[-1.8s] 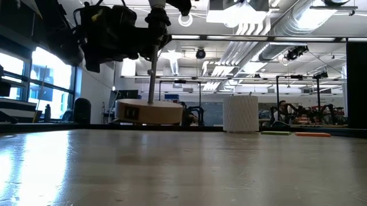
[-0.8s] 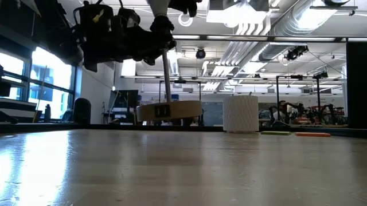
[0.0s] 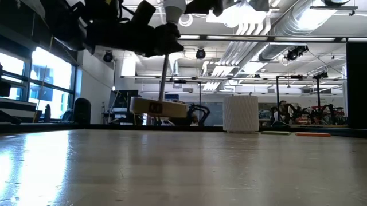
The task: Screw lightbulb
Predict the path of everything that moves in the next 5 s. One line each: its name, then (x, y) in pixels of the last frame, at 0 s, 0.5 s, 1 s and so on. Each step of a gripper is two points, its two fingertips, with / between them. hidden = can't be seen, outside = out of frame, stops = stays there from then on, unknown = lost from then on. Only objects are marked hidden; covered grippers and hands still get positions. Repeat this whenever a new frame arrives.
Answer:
lamp with round wooden base: (162, 79) (153, 81) (153, 81) (163, 81) (166, 83) (167, 85) (169, 88) (172, 94) (173, 96) (171, 96) (167, 96)
white lightbulb: (174, 7) (174, 12) (174, 12) (177, 8) (180, 9) (180, 8) (181, 11) (182, 19) (182, 21) (179, 20) (174, 20)
robot's left gripper: (178, 46)/(183, 46) (170, 47)/(175, 49) (174, 49)/(179, 51) (181, 49)/(186, 50) (186, 50)/(189, 49) (187, 52)/(190, 51) (188, 54)/(190, 53) (192, 64)/(193, 62) (192, 68)/(194, 66) (193, 69)/(194, 66) (192, 74)/(193, 72)
robot's right gripper: (164, 7)/(179, 18) (166, 13)/(182, 24) (160, 13)/(176, 25) (156, 15)/(171, 27) (161, 4)/(175, 14) outside/(171, 2) outside outside/(234, 10) (228, 16)/(236, 31) (227, 19)/(236, 35) (217, 4)/(218, 18)

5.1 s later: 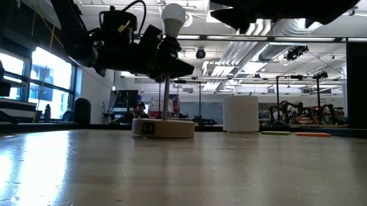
robot's left gripper: (192, 73)/(193, 70) (192, 76)/(192, 73) (172, 68)/(170, 64) (170, 60)/(170, 55) (171, 61)/(170, 58) (173, 60)/(172, 56) stops
robot's right gripper: outside/(210, 14) (189, 1)/(189, 15) outside/(189, 15) outside/(186, 12) (176, 12)/(179, 24) (180, 9)/(179, 23) (175, 16)/(175, 30) (172, 13)/(171, 28) (164, 10)/(163, 26) (160, 20)/(162, 31) (161, 26)/(171, 35)

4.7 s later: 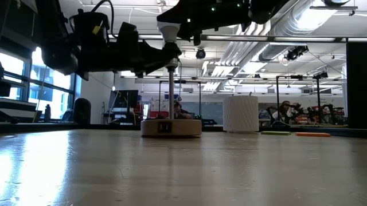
lamp with round wooden base: (171, 97) (167, 97) (164, 97) (165, 97) (166, 97) stops
robot's right gripper: (157, 22)/(162, 33) (164, 24)/(176, 34) (162, 26)/(176, 36) (160, 27)/(173, 35) (159, 28)/(172, 37) (157, 25)/(170, 35) (158, 10)/(171, 22) outside outside/(182, 5) (172, 7)/(170, 24) (167, 13)/(170, 29)

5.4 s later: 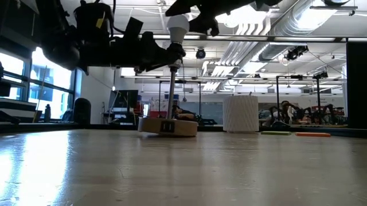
lamp with round wooden base: (171, 98) (171, 97) (178, 96) (168, 90) (163, 89) (173, 88) (181, 92) (175, 94) (176, 92) (179, 89) (182, 92)
white lightbulb: (178, 29) (179, 27) (181, 21) (175, 4) (167, 1) (165, 1) (176, 7) (184, 14) (182, 13) (179, 11) (185, 5)
robot's left gripper: (174, 60)/(178, 58) (175, 60)/(179, 57) (180, 56)/(182, 52) (176, 41)/(168, 35) (172, 36)/(162, 30) (175, 38)/(167, 32) (183, 46)/(181, 41) (179, 48)/(183, 46) (178, 50)/(183, 48) (178, 47)/(183, 45) (184, 43)/(186, 41)
robot's right gripper: (166, 14)/(178, 28) (166, 10)/(179, 23) outside/(187, 12) outside/(176, 0) outside/(158, 4) outside/(156, 6) (164, 5)/(177, 17) (172, 13)/(187, 24) (166, 22)/(181, 32) (165, 12)/(180, 24) outside

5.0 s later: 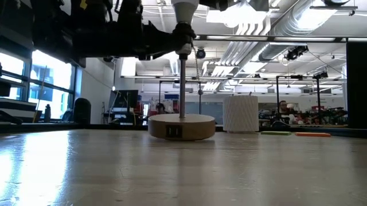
lamp with round wooden base: (182, 92) (161, 86) (159, 85) (168, 86) (178, 90) (177, 91) (177, 92) (177, 92) (177, 92) (176, 91) (171, 90)
white lightbulb: (185, 5) hidden hidden (174, 0) (184, 2) (184, 2) (184, 2) (184, 2) (184, 3) (183, 3) (176, 1)
robot's left gripper: (184, 43)/(186, 41) (175, 29)/(165, 21) (174, 28)/(163, 19) (180, 35)/(172, 27) (184, 40)/(180, 34) (185, 42)/(181, 36) (185, 44)/(181, 37) (185, 44)/(181, 37) (185, 45)/(181, 38) (185, 47)/(181, 40) (184, 45)/(179, 38)
robot's right gripper: outside outside outside outside/(163, 8) outside/(175, 7) outside outside outside outside outside outside/(215, 0)

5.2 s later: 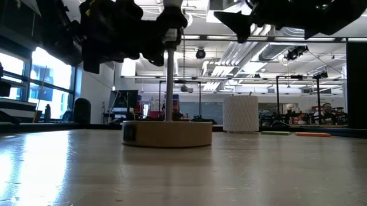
lamp with round wooden base: (169, 90) (161, 88) (156, 88) (155, 88) (155, 88) (154, 88) (153, 87) (151, 86) (154, 87) (167, 88) (182, 90)
robot's left gripper: (177, 36)/(167, 28) (171, 32)/(158, 23) (167, 29)/(152, 20) (166, 29)/(151, 20) (166, 28)/(151, 18) (166, 28)/(151, 18) (166, 28)/(151, 18) (165, 27)/(149, 17) (166, 27)/(151, 17) (175, 34)/(166, 26) (177, 46)/(179, 41)
robot's right gripper: outside/(213, 11) outside outside outside outside outside outside outside outside outside (169, 0)/(181, 13)

